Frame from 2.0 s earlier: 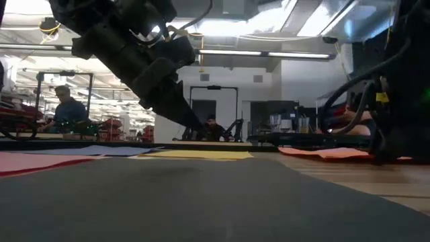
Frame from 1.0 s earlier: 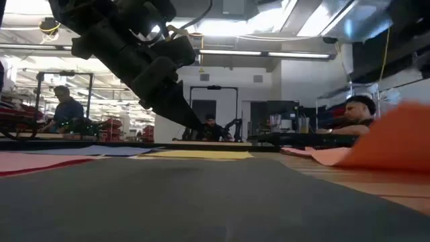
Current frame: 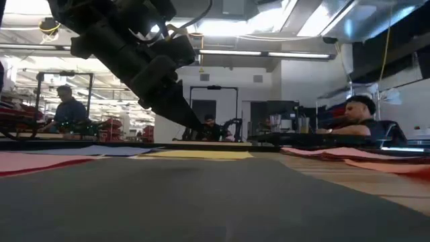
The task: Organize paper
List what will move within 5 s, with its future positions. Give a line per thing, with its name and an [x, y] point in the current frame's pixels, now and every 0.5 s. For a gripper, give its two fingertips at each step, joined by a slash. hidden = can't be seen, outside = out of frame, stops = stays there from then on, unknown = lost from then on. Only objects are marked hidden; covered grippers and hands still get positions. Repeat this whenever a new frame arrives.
left gripper: [204, 133]/[206, 130] [203, 132]/[205, 130] [203, 133]/[205, 130] [203, 134]/[205, 131] [203, 134]/[205, 131] [206, 128]/[208, 125] [218, 108]/[220, 103] [239, 77]/[241, 73] [239, 72]/[241, 68] [203, 74]/[204, 68] [178, 82]/[180, 77]
right gripper: outside outside outside outside outside outside [336, 125]/[331, 121] [325, 108]/[322, 104] [313, 101]/[309, 95] [314, 94]/[311, 87] [318, 90]/[316, 83]

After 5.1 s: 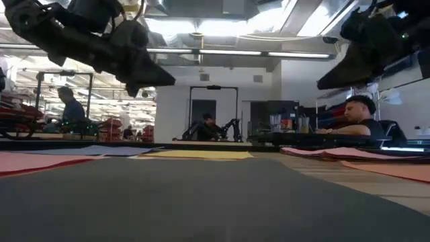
pinkish-red paper sheet: [341, 153] [341, 153] [341, 153] [341, 153] [341, 153] [341, 153] [341, 153] [341, 153] [341, 153] [341, 153] [330, 147]
left gripper: [174, 84]/[175, 79] [171, 90]/[172, 85] [167, 96]/[169, 90] [166, 98]/[168, 92] [166, 99]/[167, 93] [165, 100]/[166, 94] [164, 101]/[166, 95] [163, 103]/[165, 96] [163, 104]/[164, 98] [162, 105]/[164, 98] [166, 98]/[168, 92]
right gripper: [319, 89]/[317, 83] [323, 114]/[320, 108] [327, 138]/[323, 134] [330, 153]/[326, 147] [332, 161]/[328, 152] [327, 153]/[323, 146] [326, 150]/[322, 144] [331, 155]/[327, 146] [333, 160]/[330, 153] [332, 159]/[329, 154] [318, 141]/[314, 136]

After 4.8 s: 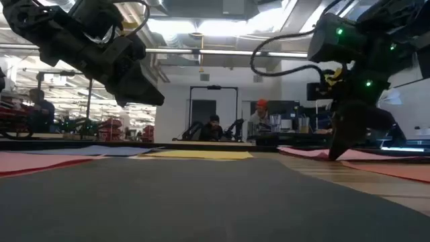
pinkish-red paper sheet: [339, 153] [317, 138] [313, 132] [312, 131] [310, 128] [317, 152] [318, 158] [318, 158] [316, 158] [314, 158] [310, 153]
left gripper: [162, 105]/[164, 98] [173, 88]/[174, 82] [224, 84]/[226, 80] [244, 91]/[247, 86] [261, 94]/[263, 89] [262, 96]/[265, 92] [248, 117]/[251, 113] [242, 125]/[245, 120] [239, 129]/[242, 123] [236, 133]/[240, 126] [231, 137]/[237, 129]
right gripper: [333, 161]/[329, 155] [296, 112]/[292, 108] [283, 97]/[279, 93] [281, 94]/[277, 91] [276, 89]/[271, 85] [273, 86]/[268, 82] [280, 133]/[276, 130] [281, 154]/[277, 150] [279, 159]/[274, 154] [275, 160]/[271, 155] [272, 152]/[268, 148]

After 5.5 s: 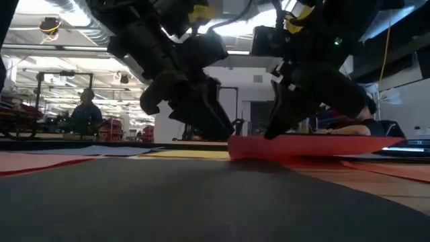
pinkish-red paper sheet: [306, 146] [301, 144] [297, 143] [254, 139] [184, 132] [110, 129] [57, 136] [39, 153] [31, 160] stops
left gripper: [226, 141]/[233, 132] [224, 137]/[229, 130] [221, 133]/[225, 128] [179, 118]/[182, 114] [110, 95]/[113, 91] outside outside outside outside outside outside
right gripper: [269, 140]/[265, 136] [267, 136]/[262, 133] [264, 133]/[259, 129] [271, 115]/[266, 112] [285, 89]/[280, 85] [291, 75]/[285, 72] [290, 73]/[285, 69] [289, 73]/[284, 70] [288, 74]/[283, 71] [287, 75]/[282, 72] [287, 77]/[281, 74]

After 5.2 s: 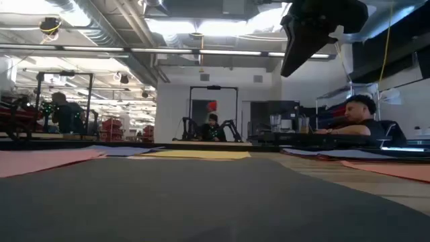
pinkish-red paper sheet: [28, 161] [28, 161] [28, 161] [28, 161] [34, 159] [38, 159] [38, 159] [38, 159] [38, 159] [37, 159] [33, 160]

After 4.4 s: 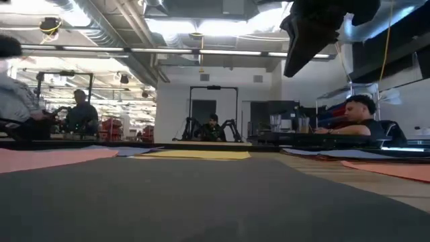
left gripper: outside outside outside outside outside outside outside [24, 76]/[29, 73] [122, 50]/[127, 45] [189, 67]/[192, 62] [193, 83]/[196, 77]
right gripper: [290, 78]/[284, 75] [292, 79]/[286, 75] [293, 79]/[287, 76] [292, 79]/[287, 76] [292, 79]/[286, 76] [294, 79]/[289, 76] [301, 79]/[295, 76] [307, 79]/[302, 75] [320, 77]/[315, 73] [307, 84]/[303, 80] [319, 114]/[315, 110]

